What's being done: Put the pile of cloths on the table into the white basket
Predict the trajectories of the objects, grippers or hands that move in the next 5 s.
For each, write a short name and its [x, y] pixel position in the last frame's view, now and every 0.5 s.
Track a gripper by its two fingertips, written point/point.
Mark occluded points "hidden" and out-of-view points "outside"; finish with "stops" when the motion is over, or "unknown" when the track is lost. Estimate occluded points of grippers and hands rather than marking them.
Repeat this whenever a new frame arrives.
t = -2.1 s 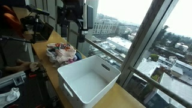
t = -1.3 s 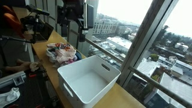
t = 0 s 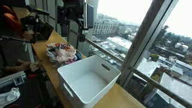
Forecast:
gripper: [82, 42]/[65, 37] [82, 42]/[65, 37] [82, 42]/[65, 37] [82, 42]/[65, 37] [82, 42]/[65, 37] [82, 42]/[65, 37] [82, 38]/[69, 36] [74, 31]/[63, 28] [68, 35]/[58, 34] [71, 46]/[62, 45] [75, 53]/[66, 52]

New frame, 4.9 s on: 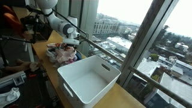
pale pink printed shirt: [64, 52] [64, 53] [70, 50] [76, 48] [82, 43] [88, 30] [91, 17] [101, 31] [99, 52] [90, 61] [86, 69]
purple checkered cloth: [68, 59] [69, 60] [74, 58] [79, 56] [84, 53] [91, 47] [98, 40] [104, 60] [101, 75] [96, 81] [94, 85]
dark teal cloth: [77, 56] [78, 56] [83, 54] [87, 51] [93, 47] [102, 34] [117, 16] [124, 35] [115, 58] [102, 65] [99, 73]
light grey cloth: [53, 54] [54, 55] [59, 55] [64, 56] [68, 56] [69, 57] [69, 59] [71, 59] stops
gripper: [74, 51]/[66, 50] [74, 57]/[69, 56] [74, 55]/[73, 55] [81, 48]/[79, 48] [90, 37]/[89, 37] [97, 22]/[95, 22] outside [124, 15]/[122, 15] [115, 43]/[113, 43] [96, 49]/[95, 49] [91, 59]/[90, 58]

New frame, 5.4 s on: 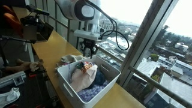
magenta and orange cloth: [66, 64] [66, 64] [66, 64] [67, 64] [70, 63] [72, 62] [77, 56] [83, 50] [92, 49] [92, 58] [86, 72]
light grey cloth: [72, 59] [72, 59] [72, 59] [74, 59] [76, 59] [78, 59] [83, 52] [91, 44] [99, 41] [101, 51] [97, 66]
white cloth: [64, 65] [64, 65] [64, 65] [64, 65] [65, 65] [66, 65] [67, 64] [68, 63] stops
gripper: [91, 58]/[85, 56] [83, 45]/[72, 45] [75, 53]/[66, 54] [74, 61]/[65, 61] [74, 64]/[69, 64] [76, 62]/[76, 62] [84, 51]/[84, 51] [91, 43]/[91, 43] [102, 35]/[102, 35] [101, 47]/[101, 47] [93, 65]/[93, 65]

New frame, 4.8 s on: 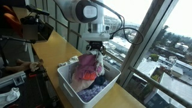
pale pink printed shirt: [83, 78] [83, 82] stops
magenta and orange cloth: [88, 67] [83, 79] [83, 80] stops
light grey cloth: [98, 62] [94, 73] [94, 74] [95, 74] [91, 71] stops
gripper: [97, 58]/[97, 58] [87, 75]/[87, 75] [83, 82]/[82, 81] [90, 77]/[83, 76] [101, 61]/[90, 60] [90, 53]/[79, 53] [72, 52]/[62, 53] [70, 60]/[61, 63] [69, 68]/[60, 71] [67, 72]/[63, 74] [69, 69]/[69, 69]

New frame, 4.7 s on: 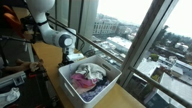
white cloth: [69, 62] [69, 62] [69, 63] [69, 63] [69, 63] [69, 63] [69, 63] [69, 63] [70, 64] [71, 64] [79, 62]
gripper: [67, 73]/[65, 73] [72, 66]/[72, 66] [79, 61]/[79, 61] [88, 68]/[88, 68] [89, 75]/[84, 75] [91, 61]/[80, 63] [76, 58]/[67, 59] [73, 61]/[64, 62] [71, 66]/[64, 67] [71, 67]/[68, 67] [81, 60]/[79, 60]

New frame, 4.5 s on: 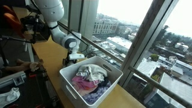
light grey cloth: [92, 73] [92, 73] [92, 73] [92, 73] [92, 73] [93, 73] [94, 76] [93, 77] [94, 76] [94, 74] [94, 74]
white cloth: [71, 64] [79, 62] [87, 60] [95, 60] [94, 70] [90, 77] [83, 84] [82, 87] [83, 85] [83, 82] [83, 81]
gripper: [70, 67]/[67, 68] [80, 60]/[78, 60] [90, 52]/[89, 52] [96, 55]/[95, 55] [96, 65]/[94, 65] [95, 71]/[93, 71] [84, 81]/[82, 80] [83, 84]/[80, 84] [88, 81]/[79, 79] [94, 68]/[83, 67] [98, 59]/[87, 58]

